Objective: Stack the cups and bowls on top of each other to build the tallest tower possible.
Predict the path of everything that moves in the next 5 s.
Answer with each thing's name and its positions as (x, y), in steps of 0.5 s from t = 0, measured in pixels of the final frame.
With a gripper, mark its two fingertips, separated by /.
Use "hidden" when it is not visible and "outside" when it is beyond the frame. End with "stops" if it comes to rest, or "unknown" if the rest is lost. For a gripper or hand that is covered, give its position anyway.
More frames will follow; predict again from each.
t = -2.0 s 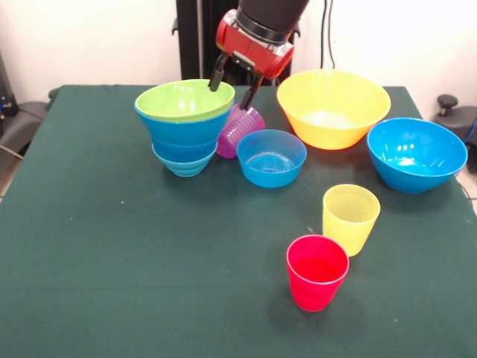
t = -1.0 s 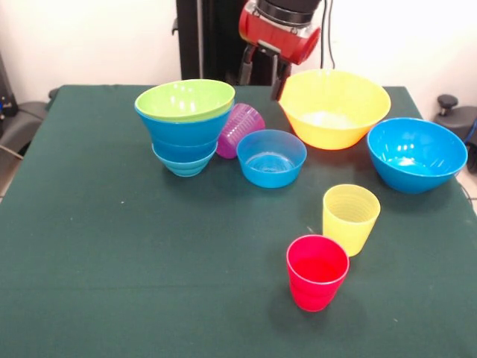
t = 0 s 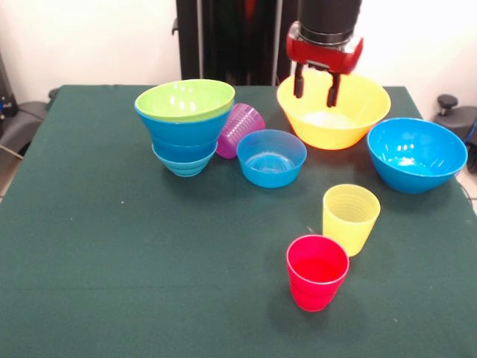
large yellow bowl: (333, 108) (333, 108) (333, 108) (333, 108) (333, 108) (333, 108) (334, 108) (341, 106) (343, 103) (342, 95) (344, 95)
gripper: (329, 106)/(305, 99) (340, 107)/(316, 101) (338, 112)/(313, 106) (321, 113)/(296, 109) (302, 116)/(277, 113) (308, 122)/(284, 122) (336, 126)/(312, 130) (362, 123)/(338, 129) (372, 123)/(349, 131) (371, 123)/(348, 132) (365, 122)/(343, 131)

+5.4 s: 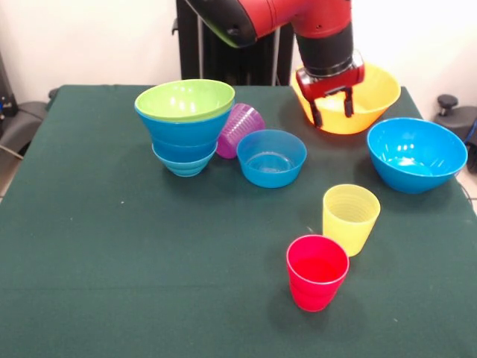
gripper: (349, 116)/(326, 124) (333, 108)/(310, 114) (340, 93)/(318, 103) (334, 80)/(315, 95) (331, 85)/(316, 100) (336, 91)/(321, 105) (331, 103)/(316, 115) (327, 108)/(311, 119) (309, 111)/(300, 116) (308, 111)/(307, 112) (307, 112)/(306, 112)

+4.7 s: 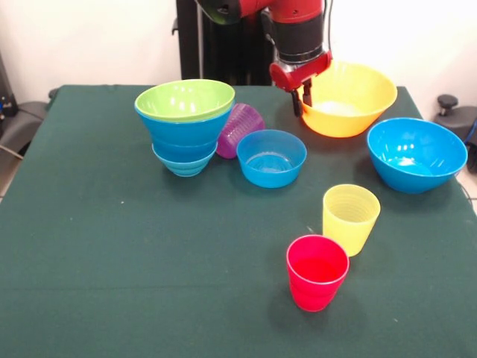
large yellow bowl: (343, 98) (342, 100) (345, 99) (348, 95) (351, 87) (353, 69) (346, 42) (331, 31) (322, 26) (312, 17) (293, 7)
gripper: (308, 111)/(307, 112) (307, 111)/(306, 112) (308, 104)/(308, 104) (311, 89)/(311, 89) (315, 82)/(315, 82) (317, 65)/(317, 65) (304, 35)/(304, 35) (282, 21)/(282, 21) (271, 16)/(271, 16) (262, 8)/(262, 8) outside

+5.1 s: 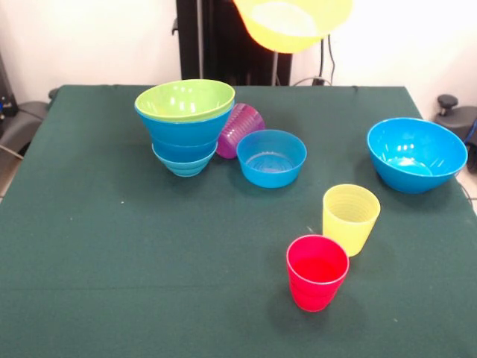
large yellow bowl: (291, 6) (264, 5) (253, 13) (244, 22) (235, 33) (218, 41) (205, 44) (199, 47) (196, 49) (193, 54) (190, 63)
gripper: outside outside (195, 7)/(195, 7) (192, 17)/(192, 17) (185, 30)/(185, 30) (165, 39)/(165, 39) (152, 45)/(152, 45) (146, 49)/(146, 49) (145, 50)/(145, 50) (140, 56)/(140, 56) (135, 66)/(135, 66)

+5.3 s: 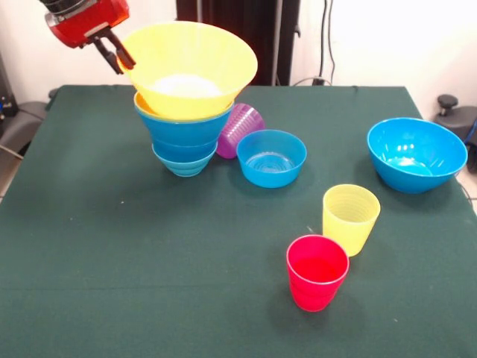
large yellow bowl: (189, 69) (184, 79) (184, 79) (184, 79) (186, 79) (191, 79) (186, 81) stops
gripper: (131, 70)/(131, 70) (141, 66)/(117, 79) (141, 66)/(117, 79) (141, 66)/(117, 79) (158, 70)/(135, 83) (165, 65)/(140, 77) (151, 58)/(124, 69) (141, 52)/(114, 62) (136, 41)/(107, 50) (151, 23)/(120, 29) (191, 21)/(158, 21)

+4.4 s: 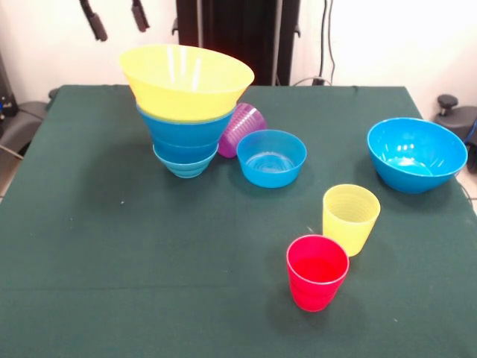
gripper: (142, 33)/(112, 40) (170, 15)/(137, 18) (226, 39)/(193, 37) (244, 73)/(212, 68) (231, 100)/(202, 95) (227, 113)/(199, 106) (234, 110)/(206, 104) (254, 109)/(227, 102) (285, 116)/(257, 110) (292, 123)/(264, 116) (287, 137)/(258, 128)

